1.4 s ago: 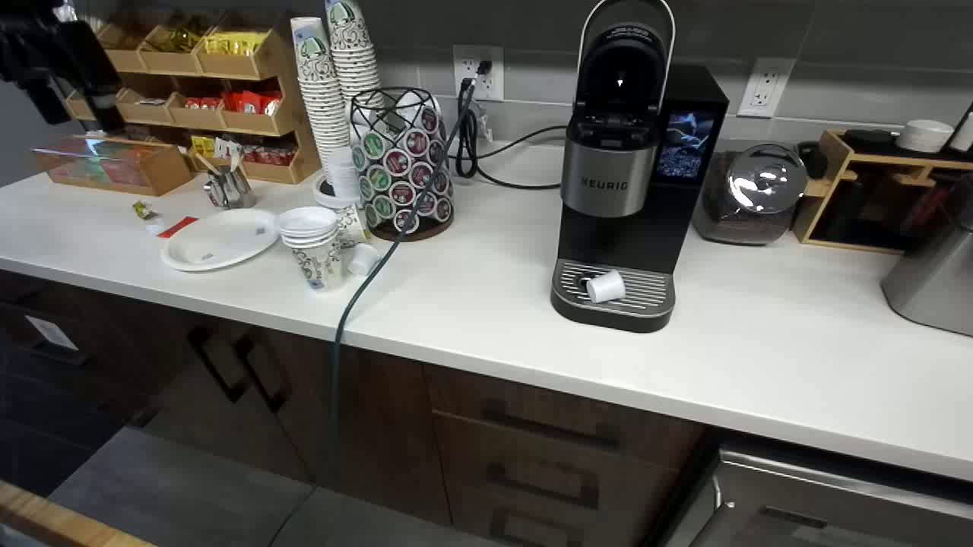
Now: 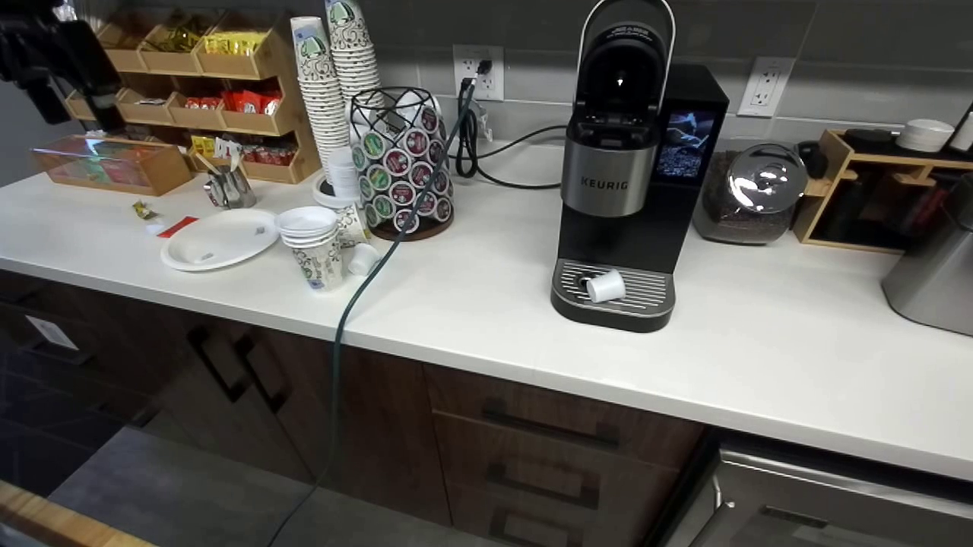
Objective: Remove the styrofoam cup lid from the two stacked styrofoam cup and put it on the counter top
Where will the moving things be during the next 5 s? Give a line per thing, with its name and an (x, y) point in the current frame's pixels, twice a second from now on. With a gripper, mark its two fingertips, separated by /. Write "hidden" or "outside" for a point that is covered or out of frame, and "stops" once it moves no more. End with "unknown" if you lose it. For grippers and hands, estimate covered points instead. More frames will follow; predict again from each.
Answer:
white cup lid: (307, 226) (307, 226) (307, 226) (307, 226) (307, 226) (306, 224) (305, 222) (300, 212) (259, 176) (228, 174) (234, 180)
gripper: (116, 129)/(63, 124) (116, 129)/(63, 124) (166, 139)/(122, 136) (243, 194)/(209, 187) (274, 212)/(254, 207) (290, 220)/(273, 216) (288, 222)/(287, 222) (285, 198)/(285, 197) (242, 161)/(241, 161) (195, 163)/(195, 164) (202, 170)/(202, 170)

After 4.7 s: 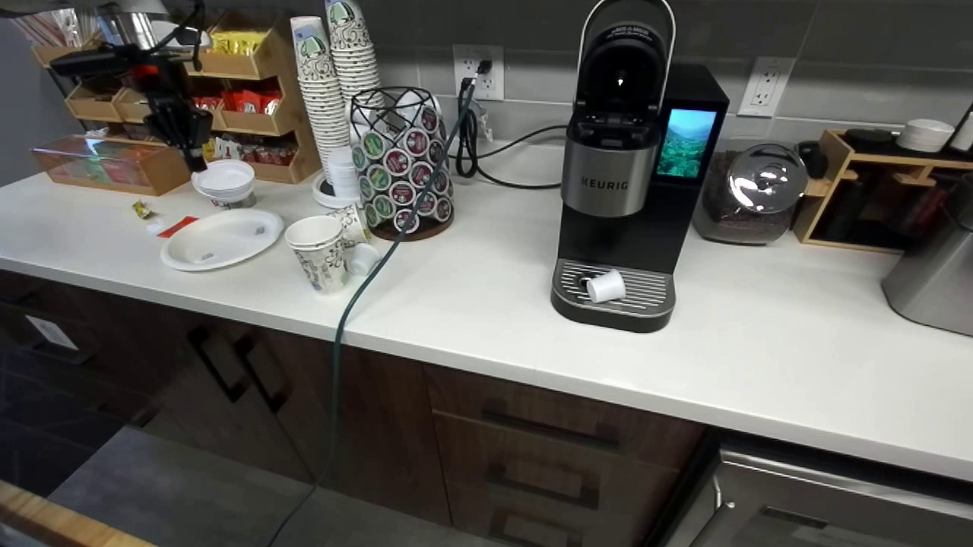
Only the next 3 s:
white cup lid: (223, 181) (242, 179) (261, 178) (293, 167) (301, 204) (303, 214) (303, 214)
gripper: (202, 171)/(201, 171) (206, 170)/(206, 170) (239, 170)/(238, 170) (273, 150)/(272, 150) (273, 155)/(265, 157) (249, 146)/(217, 147) (164, 159)/(113, 153)

